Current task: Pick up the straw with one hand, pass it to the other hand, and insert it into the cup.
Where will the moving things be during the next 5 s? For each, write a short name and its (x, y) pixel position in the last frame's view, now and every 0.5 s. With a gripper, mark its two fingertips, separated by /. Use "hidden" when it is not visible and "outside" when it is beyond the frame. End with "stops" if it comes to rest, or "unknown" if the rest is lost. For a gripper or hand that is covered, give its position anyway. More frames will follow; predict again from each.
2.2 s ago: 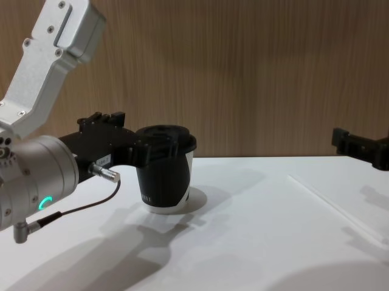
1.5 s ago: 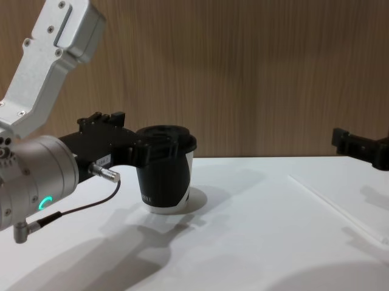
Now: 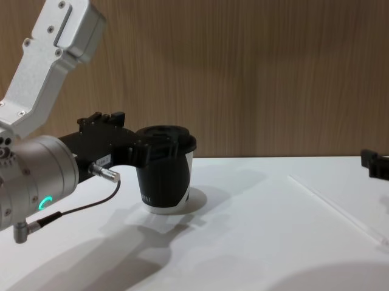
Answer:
white straw: (338, 209) (338, 209) (338, 209) (338, 209) (338, 209) (338, 209) (338, 209) (338, 209) (339, 210) (338, 210) (337, 180)
right gripper: (365, 158)/(388, 155) (365, 173)/(388, 169) (365, 187)/(388, 183) (363, 201)/(388, 197) (353, 212)/(388, 208) (344, 219)/(388, 215) (338, 224)/(388, 219) (347, 221)/(388, 218) (359, 223)/(375, 220) (365, 224)/(372, 222) (367, 197)/(373, 195)

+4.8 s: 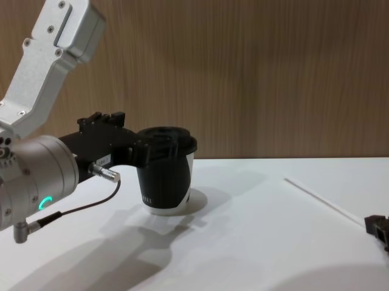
white straw: (337, 210) (337, 134) (339, 44) (330, 14) (306, 9) (294, 9) (286, 8) stops
left gripper: (121, 118)/(174, 147) (121, 118)/(174, 147) (125, 110)/(179, 134) (145, 64)/(198, 78) outside outside outside outside outside outside outside
right gripper: (367, 225)/(373, 223) (367, 154)/(373, 152) (367, 66)/(371, 64) (343, 25)/(348, 22) (317, 19)/(322, 16) (306, 21)/(311, 18) (300, 23)/(305, 20) stops

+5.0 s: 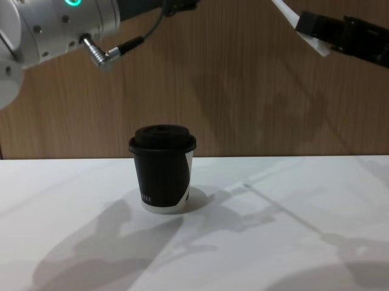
white straw: (284, 8) (284, 8) (283, 8) (281, 8) (272, 10) (254, 18) (228, 19) (187, 23) (157, 34) (150, 47) (154, 53)
right gripper: (298, 23)/(303, 20) (298, 23)/(303, 20) (298, 23)/(303, 20) (298, 23)/(303, 20) (296, 22)/(305, 21) (285, 17)/(316, 24) (277, 14)/(324, 26) stops

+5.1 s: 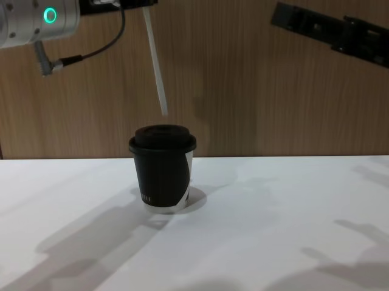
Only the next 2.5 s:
white straw: (154, 55) (156, 62) (158, 73) (160, 98) (165, 125) (165, 126)
left gripper: (150, 0)/(154, 0) (154, 8)/(159, 9) (158, 19)/(163, 21) (158, 40)/(168, 42) (147, 45)/(177, 49) (137, 27)/(182, 34)

